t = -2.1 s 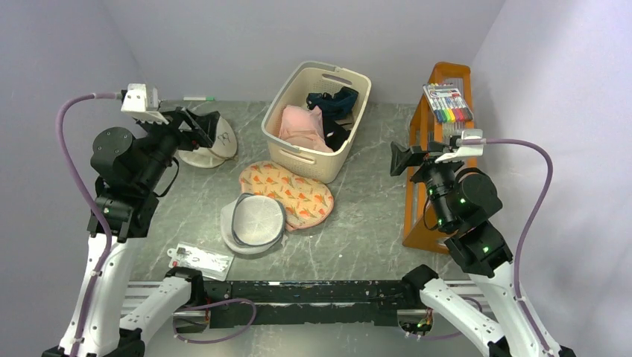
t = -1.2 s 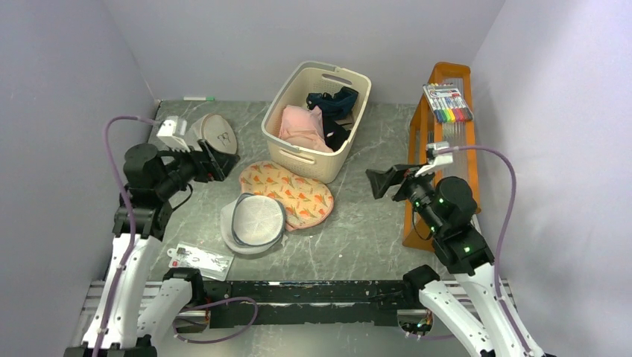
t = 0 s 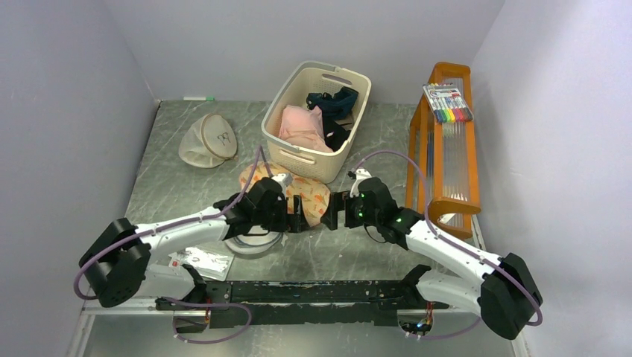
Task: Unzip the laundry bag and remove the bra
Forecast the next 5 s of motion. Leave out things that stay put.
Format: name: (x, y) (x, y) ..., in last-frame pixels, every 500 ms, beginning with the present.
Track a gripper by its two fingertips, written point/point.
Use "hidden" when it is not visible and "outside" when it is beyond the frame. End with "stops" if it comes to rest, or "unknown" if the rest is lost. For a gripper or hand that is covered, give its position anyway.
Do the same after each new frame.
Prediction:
orange floral laundry bag: (286, 195) (286, 196) (285, 196) (285, 196) (282, 197) (276, 203) (280, 206) (283, 208) (285, 217) (286, 225) (290, 227)
round white mesh bag with grey trim: (253, 226) (213, 223) stops
robot's left gripper: (287, 225)/(308, 226) (231, 200)/(253, 192) (235, 196)/(259, 189) (239, 197)/(261, 189) (243, 194)/(265, 187) (248, 190)/(270, 184) (247, 189)/(271, 184) (246, 195)/(269, 189) (267, 202)/(291, 202) (272, 193)/(296, 193) (294, 194)/(317, 198)
robot's right gripper: (321, 219)/(345, 214) (313, 218)/(336, 214) (313, 214)/(336, 209) (316, 212)/(338, 207) (317, 212)/(333, 207) (285, 241)/(298, 224) (300, 217)/(323, 203) (299, 218)/(322, 206) (297, 244)/(315, 230) (293, 231)/(312, 215) (321, 203)/(348, 195)

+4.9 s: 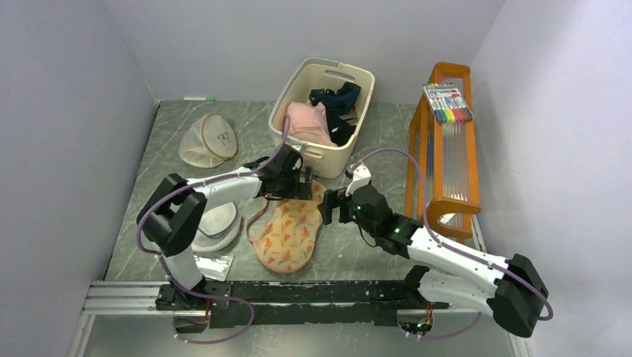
robot's left gripper: (290, 195)/(312, 198) (289, 193)/(312, 200) (316, 203)/(336, 218) (313, 211)/(330, 224) (305, 211)/(311, 214) (303, 212)/(306, 214) (305, 214)/(306, 215) (306, 216)/(307, 216) (307, 216)/(307, 217) (305, 218)/(305, 218) (315, 215)/(316, 215)
robot's right gripper: (319, 205)/(346, 197) (330, 199)/(358, 193) (346, 184)/(376, 181) (349, 184)/(378, 181) (344, 192)/(372, 188) (326, 208)/(339, 201) (319, 210)/(327, 202) (322, 210)/(324, 206) (321, 211)/(321, 211) (327, 201)/(327, 201) (340, 194)/(342, 194)

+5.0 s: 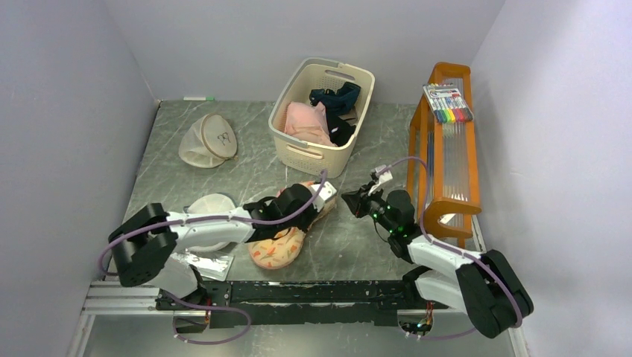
orange floral laundry bag: (288, 225) (295, 229) (292, 221) (285, 208) (278, 204) (271, 202) (271, 206) stops
round white mesh bag with grey trim: (208, 223) (208, 223) (207, 222) (204, 222) (201, 223) (197, 224) stops
robot's left gripper: (317, 215)/(317, 215) (308, 235)/(322, 251) (278, 228)/(299, 235) (308, 220)/(324, 238) (310, 223)/(315, 231) (299, 207)/(302, 209) (303, 211)/(305, 213) stops
robot's right gripper: (342, 194)/(344, 193) (347, 195)/(349, 194) (342, 200)/(346, 198) (339, 199)/(345, 197) (340, 196)/(347, 194) (324, 208)/(329, 203) (308, 215)/(314, 210) (308, 216)/(312, 212) (313, 211)/(314, 210) (317, 209)/(317, 209) (330, 202)/(330, 202)

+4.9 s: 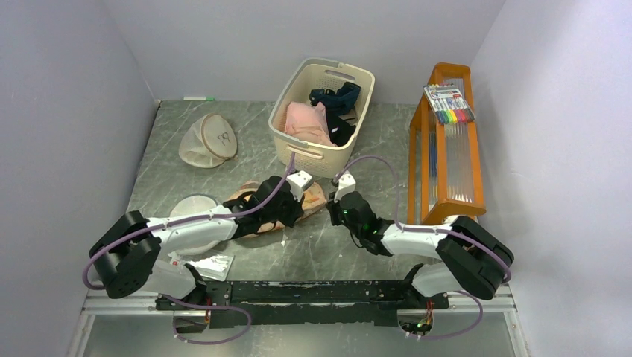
robot's left gripper: (303, 213)/(303, 213) (295, 217)/(304, 224) (304, 216)/(313, 224) (309, 220)/(309, 220) (310, 229)/(310, 229) (297, 216)/(309, 226) (306, 217)/(311, 221) (310, 226)/(310, 226) (302, 235)/(302, 235) (292, 230)/(303, 237) (298, 233)/(298, 233)
robot's right gripper: (328, 204)/(328, 204) (324, 210)/(324, 210) (314, 215)/(314, 215) (317, 212)/(318, 212) (328, 208)/(328, 208) (315, 215)/(316, 214) (313, 219)/(313, 218) (320, 211)/(320, 211) (319, 217)/(319, 217) (305, 229)/(305, 228) (305, 225)/(306, 224)

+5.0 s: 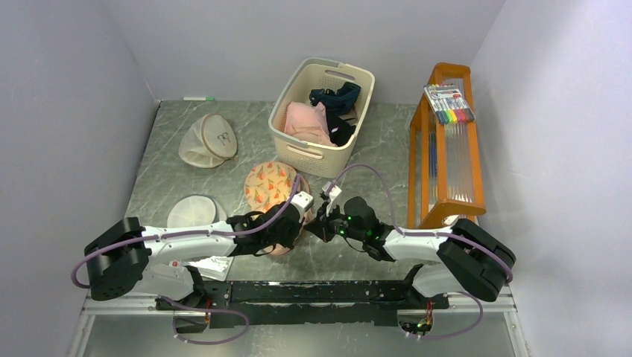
orange floral laundry bag: (276, 207) (286, 210) (288, 212) (288, 213) (291, 213) (291, 214) (289, 215) (287, 216) (287, 216) (288, 217) (281, 220)
robot's left gripper: (298, 233)/(298, 233) (299, 244)/(299, 244) (288, 236)/(301, 245) (297, 228)/(309, 236) (302, 230)/(302, 230) (291, 235)/(291, 235) (302, 213)/(316, 223) (312, 209)/(324, 221) (303, 213)/(317, 224) (314, 215)/(315, 216) (304, 225)/(304, 225)
robot's right gripper: (305, 225)/(305, 225) (316, 220)/(316, 219) (308, 229)/(308, 229) (307, 228)/(307, 228) (312, 223)/(312, 223) (331, 211)/(331, 211) (324, 216)/(324, 216) (322, 219)/(322, 219) (321, 220)/(321, 219) (323, 217)/(323, 217) (334, 211)/(334, 211)

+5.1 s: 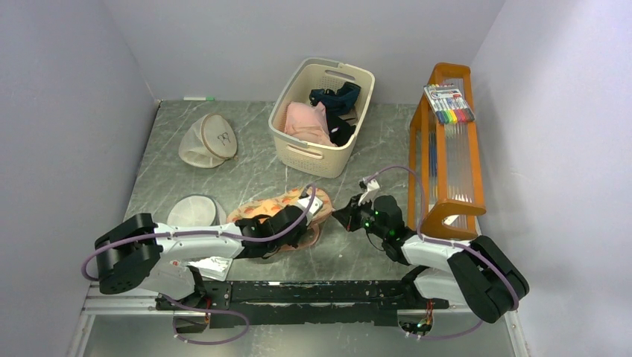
orange floral laundry bag: (279, 221) (279, 222) (279, 222) (277, 223) (276, 225) (281, 227) (287, 229) (292, 230) (291, 228) stops
robot's left gripper: (301, 227)/(302, 227) (314, 210)/(326, 221) (320, 214)/(325, 218) (317, 218)/(317, 218) (309, 219)/(309, 219) (309, 218)/(309, 218) (321, 218)/(326, 223) (300, 191)/(314, 201) (301, 233)/(317, 253) (292, 242)/(302, 259) (296, 232)/(296, 232)
robot's right gripper: (334, 212)/(334, 212) (328, 214)/(329, 214) (328, 214)/(329, 214) (329, 213)/(330, 213) (328, 215)/(328, 215) (327, 214)/(328, 213) (341, 202)/(349, 201) stops

